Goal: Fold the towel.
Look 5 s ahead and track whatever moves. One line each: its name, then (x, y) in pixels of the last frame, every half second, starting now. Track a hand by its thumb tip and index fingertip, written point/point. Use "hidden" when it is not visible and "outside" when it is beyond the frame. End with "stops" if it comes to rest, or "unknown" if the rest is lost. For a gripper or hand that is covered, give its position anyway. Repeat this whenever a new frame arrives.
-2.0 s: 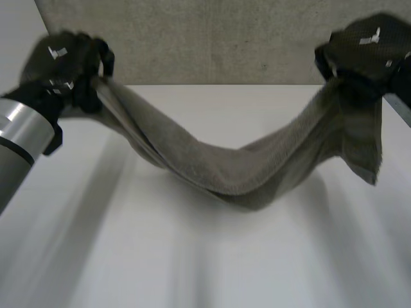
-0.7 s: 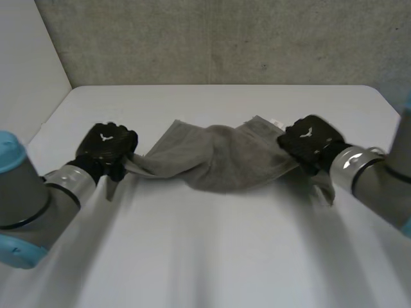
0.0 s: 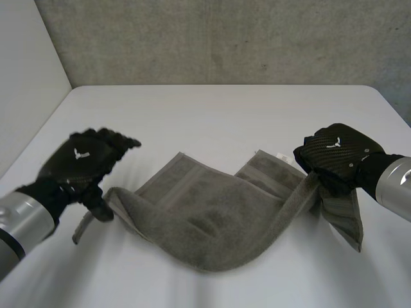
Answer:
gray towel: (222, 212) (207, 223) (205, 223) (205, 224) (205, 220) (215, 110) (215, 72) (203, 128) (198, 163) (201, 166) (206, 168)
left robot hand: (107, 217)/(139, 144) (153, 175)/(180, 121) (193, 180)/(213, 151) (212, 202)/(235, 174) (206, 190)/(222, 169) outside outside outside (127, 216)/(151, 170) (107, 194)/(127, 161) (99, 202)/(117, 181)
right robot hand: (331, 191)/(306, 170) (326, 194)/(302, 176) (323, 202)/(300, 183) (320, 207)/(299, 189) (320, 200)/(298, 181) outside outside outside (304, 196)/(276, 171) (302, 204)/(274, 179) (313, 207)/(287, 183)

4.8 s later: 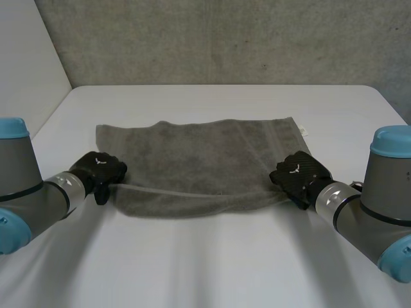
gray towel: (203, 167) (209, 169) (209, 168) (203, 156) (212, 170) (216, 172) (215, 169) (216, 171) (216, 171) (249, 176) (225, 178)
left robot hand: (101, 202)/(119, 180) (97, 203)/(114, 182) (96, 200)/(112, 179) (78, 176)/(93, 155) (75, 176)/(89, 155) (99, 159)/(110, 139) (122, 157)/(136, 115) (120, 176)/(137, 121) (119, 191)/(138, 132) (112, 184)/(129, 121) (117, 174)/(132, 110)
right robot hand: (302, 207)/(276, 183) (329, 209)/(304, 184) (329, 210)/(309, 189) (350, 171)/(330, 151) (361, 172)/(336, 153) (331, 159)/(311, 140) (311, 151)/(293, 116) (325, 183)/(302, 138) (341, 194)/(324, 171) (385, 167)/(370, 146) (252, 191)/(227, 167)

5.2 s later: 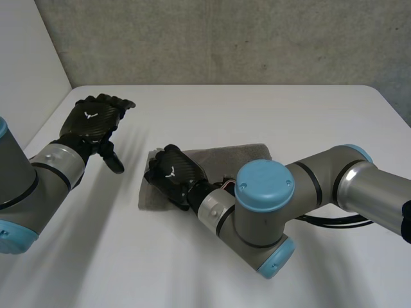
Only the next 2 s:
gray towel: (209, 178) (211, 180) (211, 180) (213, 186) (215, 193)
left robot hand: (120, 171)/(134, 105) (154, 177)/(176, 111) (161, 192)/(182, 128) (150, 175)/(163, 107) (139, 157)/(145, 87)
right robot hand: (180, 207)/(150, 181) (265, 185)/(234, 145) (283, 210)/(265, 187) (236, 222)/(210, 196) (190, 234)/(155, 204)

